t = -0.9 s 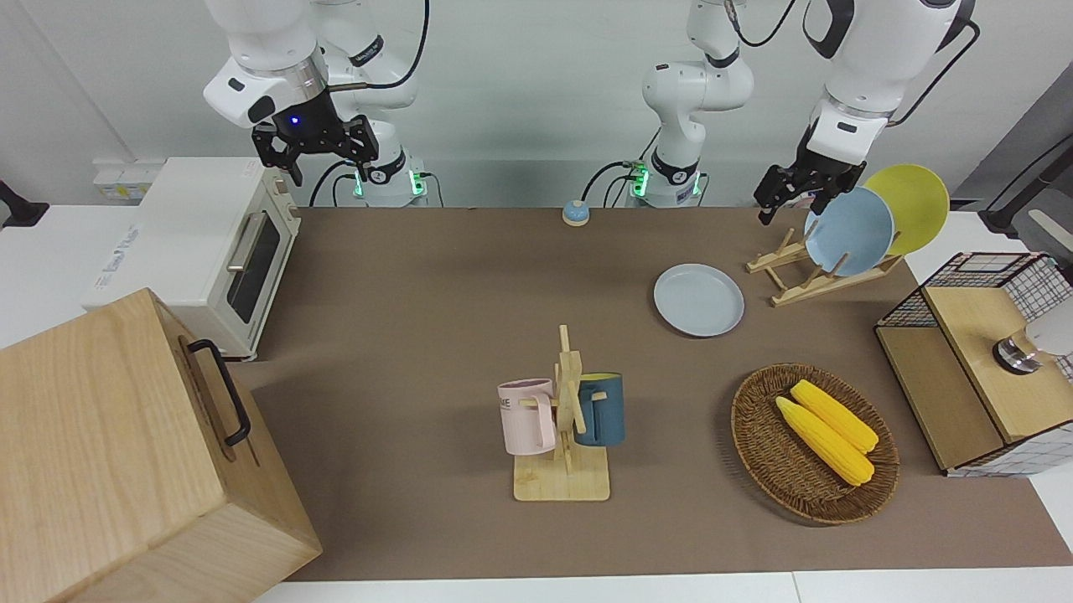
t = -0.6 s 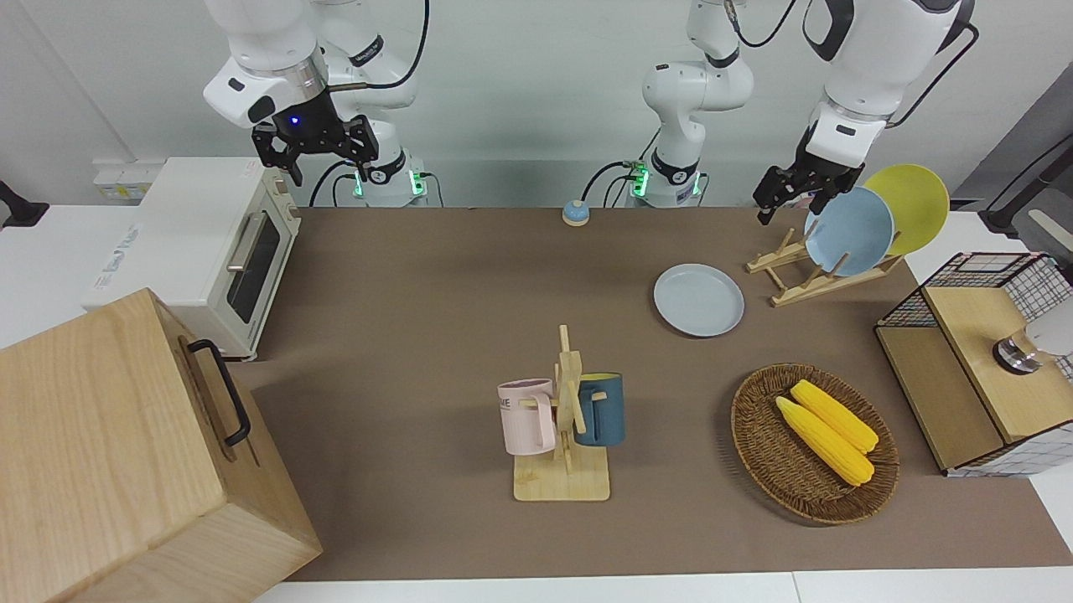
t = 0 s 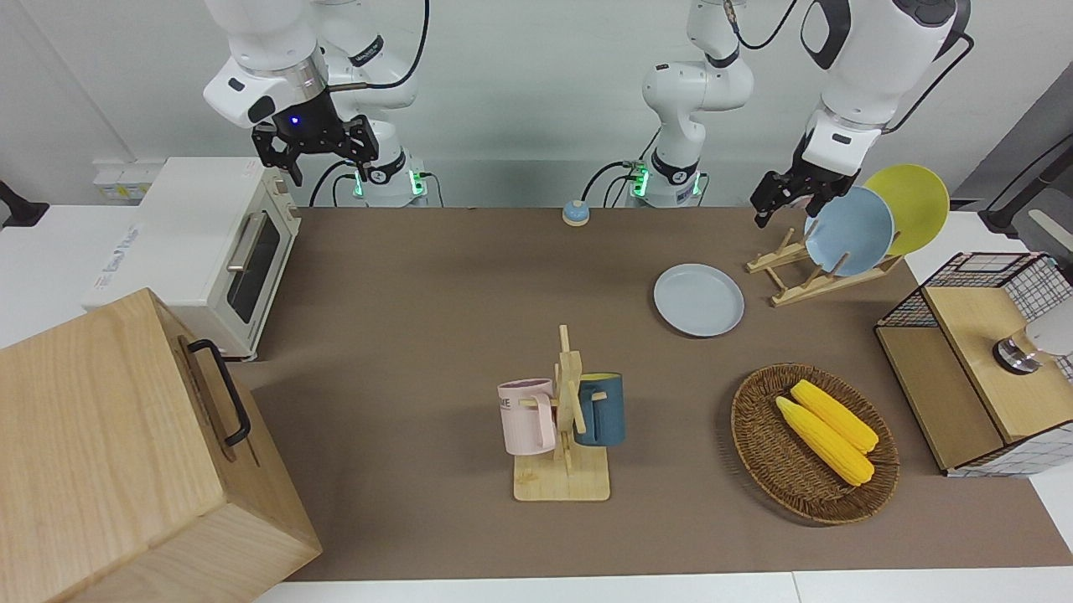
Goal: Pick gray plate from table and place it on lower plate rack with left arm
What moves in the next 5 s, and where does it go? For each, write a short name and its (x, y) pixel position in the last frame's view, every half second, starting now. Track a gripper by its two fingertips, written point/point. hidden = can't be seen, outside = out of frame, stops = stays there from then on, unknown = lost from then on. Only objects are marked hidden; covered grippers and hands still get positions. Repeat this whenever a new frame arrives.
gray plate: (699, 300) (699, 300) (699, 300) (699, 300) (702, 309) (718, 301) (736, 292) (753, 282) (777, 266) (801, 249) (820, 251)
right gripper: (759, 226)/(810, 218) (737, 260)/(779, 251) (732, 286)/(750, 278) (718, 299)/(729, 294) (725, 300)/(726, 295) (741, 288)/(740, 283) (758, 275)/(757, 270) (775, 262)/(774, 257) (790, 246)/(788, 242) (804, 231)/(802, 227) (821, 236)/(820, 233)

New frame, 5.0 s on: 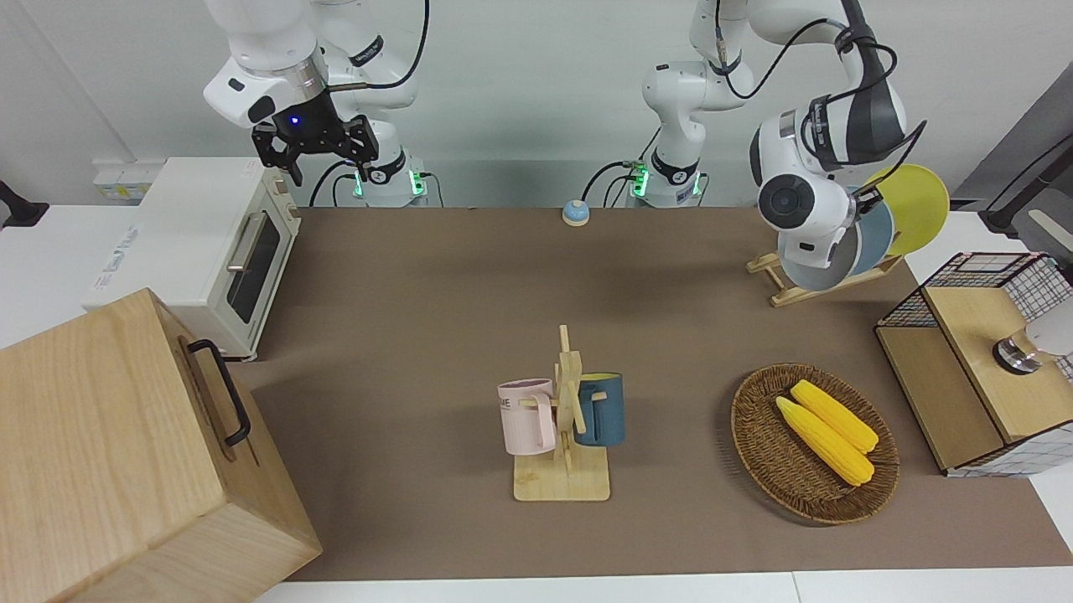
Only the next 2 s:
gray plate: (820, 251) (803, 259) stops
right gripper: (821, 236)/(820, 233) (806, 242)/(804, 239) (791, 241)/(800, 236) (776, 240)/(798, 232) (761, 238)/(795, 228)

